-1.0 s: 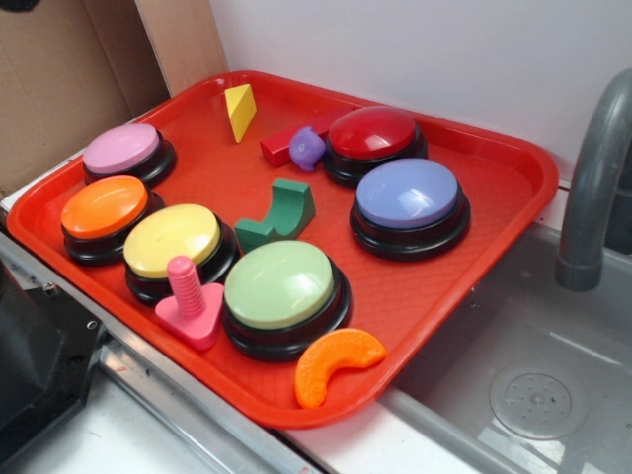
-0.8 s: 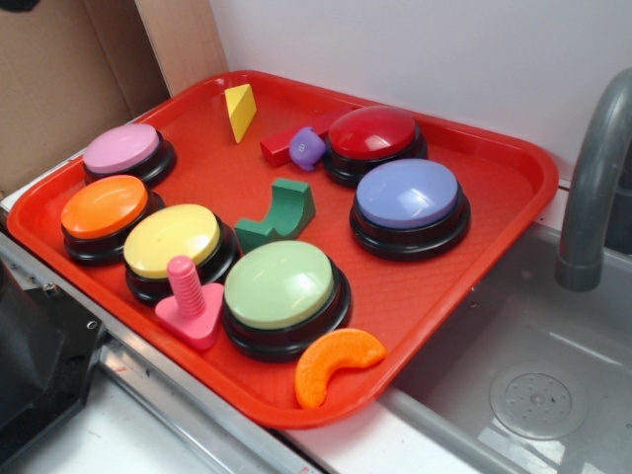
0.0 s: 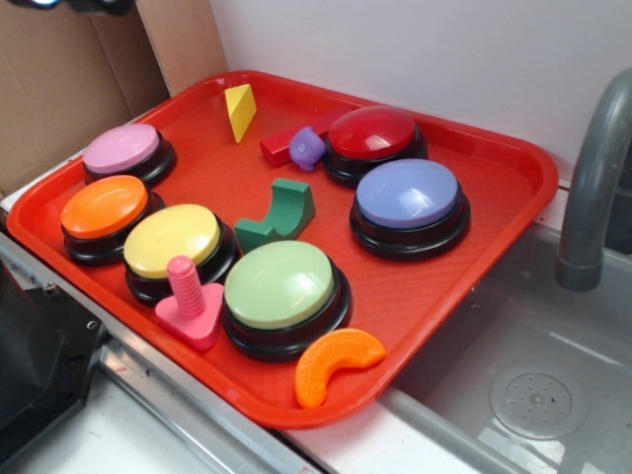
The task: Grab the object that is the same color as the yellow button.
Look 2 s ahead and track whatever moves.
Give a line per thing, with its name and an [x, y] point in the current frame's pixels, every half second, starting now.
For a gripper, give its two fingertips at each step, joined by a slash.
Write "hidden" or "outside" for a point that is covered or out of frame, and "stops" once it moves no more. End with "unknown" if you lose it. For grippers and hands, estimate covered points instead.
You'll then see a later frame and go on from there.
robot's right gripper: [59, 17]/[116, 20] [115, 25]/[180, 24] [172, 78]/[237, 72] [197, 128]/[255, 119] [215, 130]/[254, 124]

